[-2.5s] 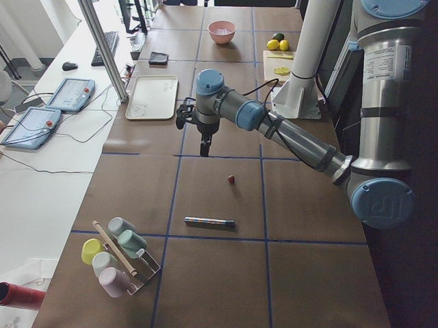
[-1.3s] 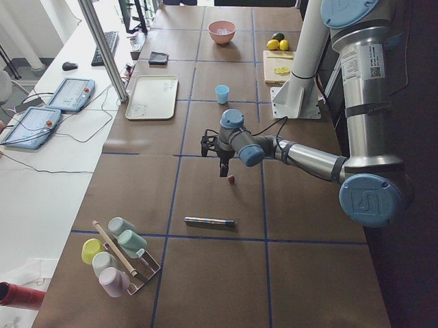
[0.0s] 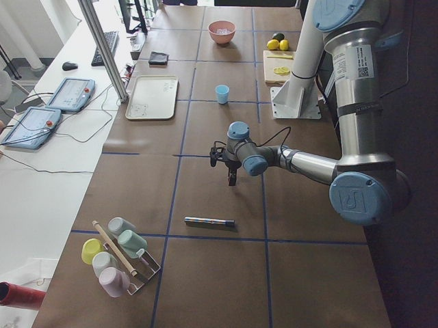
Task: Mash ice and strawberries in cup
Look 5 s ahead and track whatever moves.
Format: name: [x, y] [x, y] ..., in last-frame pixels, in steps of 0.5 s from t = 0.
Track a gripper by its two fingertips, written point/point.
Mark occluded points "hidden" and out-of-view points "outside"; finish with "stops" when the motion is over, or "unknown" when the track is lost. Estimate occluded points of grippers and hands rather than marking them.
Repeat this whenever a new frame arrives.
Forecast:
robot's left gripper: [231, 185]/[231, 170] [230, 186]/[230, 172] [230, 184]/[230, 176] [233, 174]/[233, 169] [230, 131]/[230, 126] [221, 100]/[221, 95] [216, 89]/[215, 84] [220, 88]/[219, 84] [223, 89]/[222, 85] [223, 89]/[223, 83] [223, 91]/[221, 79]

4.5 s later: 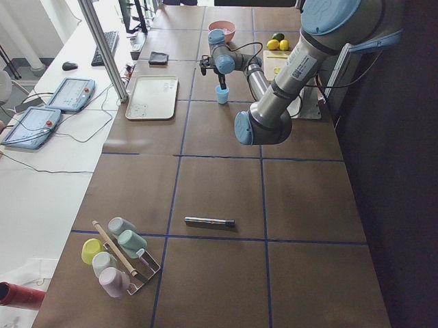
robot's left gripper: [223, 89]/[223, 84] [223, 91]/[222, 79] [216, 96]/[215, 84] [206, 111]/[207, 98] [191, 140]/[195, 126] [185, 180]/[191, 163] [191, 215]/[196, 196] [191, 230]/[194, 210] [196, 228]/[198, 209] [199, 231]/[201, 212] [199, 230]/[201, 213]

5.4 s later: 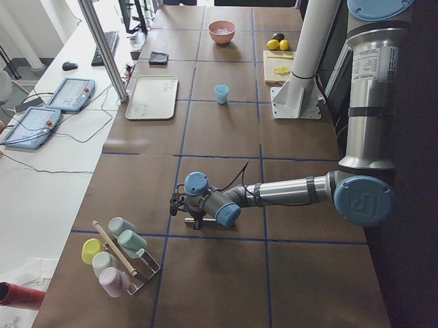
steel muddler with black tip: [209, 222] [203, 193] [199, 164] [201, 133] [202, 102] [203, 79] [203, 76] [207, 74] [214, 71] [217, 71] [218, 72]
robot's left gripper: [200, 225]/[200, 219] [195, 207]/[196, 201] [186, 162]/[188, 157] [178, 118]/[181, 114] [187, 84]/[191, 80] [199, 66]/[203, 63] [195, 69]/[200, 66] [205, 65]/[209, 62] [211, 64]/[215, 61] stops

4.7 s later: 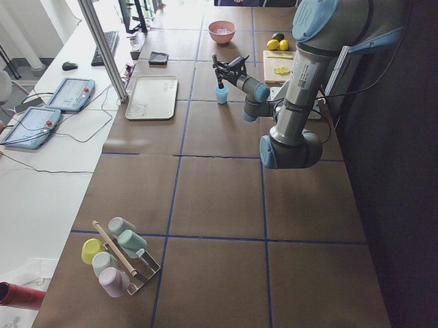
steel muddler with black tip: [218, 71] [219, 73] [220, 75] [220, 76] [220, 76] [219, 66] [206, 75] [190, 93] [179, 114] [192, 141] [203, 165]
robot's left gripper: [213, 65]/[217, 63] [214, 67]/[218, 64] [216, 69]/[219, 66] [215, 73]/[219, 70] [216, 70]/[219, 67] [215, 59]/[219, 56] [200, 52]/[204, 49] [175, 72]/[179, 68] [168, 107]/[169, 101] [178, 141]/[177, 134] [191, 171]/[191, 165]

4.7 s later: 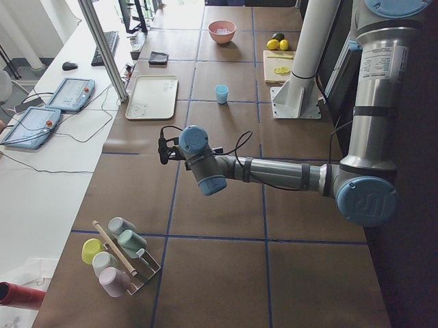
steel muddler with black tip: [198, 154] [206, 175] [214, 197] [217, 209] [219, 217] stops
robot's left gripper: [185, 157]/[184, 150] [195, 183]/[196, 177] [205, 205]/[206, 199] [209, 213]/[210, 207] [209, 219]/[210, 213] [209, 221]/[210, 214] [206, 227]/[210, 208] [203, 229]/[208, 208] [191, 234]/[199, 211] stops

